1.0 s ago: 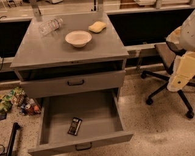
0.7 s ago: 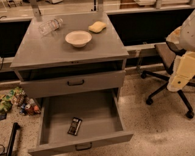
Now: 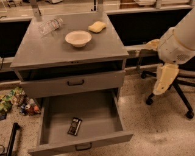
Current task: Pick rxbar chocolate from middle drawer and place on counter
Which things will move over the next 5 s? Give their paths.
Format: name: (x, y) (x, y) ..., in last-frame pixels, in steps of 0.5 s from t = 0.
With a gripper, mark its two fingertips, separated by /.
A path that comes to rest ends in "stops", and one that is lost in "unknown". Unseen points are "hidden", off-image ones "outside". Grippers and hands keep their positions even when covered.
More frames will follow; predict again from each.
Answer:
white robot gripper with yellow fingers: (145, 46)/(156, 94) (137, 51)/(149, 96) (129, 56)/(142, 98) (115, 71)/(130, 110) (110, 76)/(127, 113) (106, 80)/(126, 116) (99, 92)/(123, 125) (93, 99)/(120, 130) (89, 98)/(115, 126) (79, 97)/(104, 117) (71, 94)/(97, 110)

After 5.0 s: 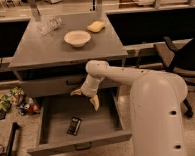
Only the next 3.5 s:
white robot gripper with yellow fingers: (71, 94)/(97, 110) (70, 100)/(97, 115) (70, 106)/(97, 121) (68, 115)/(97, 128) (62, 133)/(95, 140) (57, 150)/(93, 152) (64, 154)/(98, 155) (78, 150)/(104, 155)

